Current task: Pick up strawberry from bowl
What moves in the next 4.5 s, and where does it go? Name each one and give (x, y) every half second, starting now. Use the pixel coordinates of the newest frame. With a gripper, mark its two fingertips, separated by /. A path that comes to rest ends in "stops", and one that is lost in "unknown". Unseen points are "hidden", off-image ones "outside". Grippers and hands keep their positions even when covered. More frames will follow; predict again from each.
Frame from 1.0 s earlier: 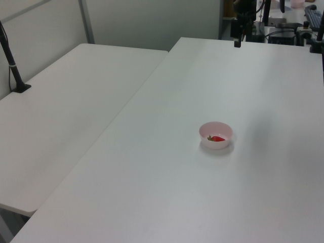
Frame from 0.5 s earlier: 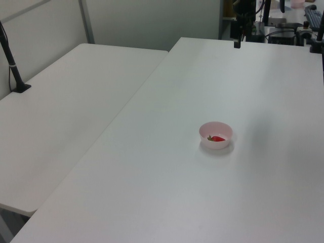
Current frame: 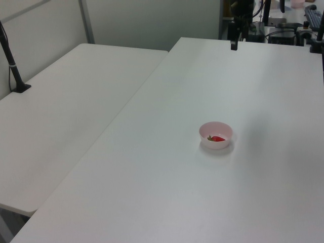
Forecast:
red strawberry: (217, 139) (217, 139) (217, 139) (217, 139) (217, 140) (217, 135) (218, 121) (220, 102) (220, 100) (219, 100)
robot gripper: (234, 50)/(237, 42) (225, 75)/(228, 67) (214, 112)/(217, 103) (213, 134)/(216, 124) (215, 142)/(218, 133) (217, 140)/(218, 133) (218, 126)/(219, 119) (220, 107)/(221, 101) (220, 104)/(221, 99) (217, 98)/(218, 91)

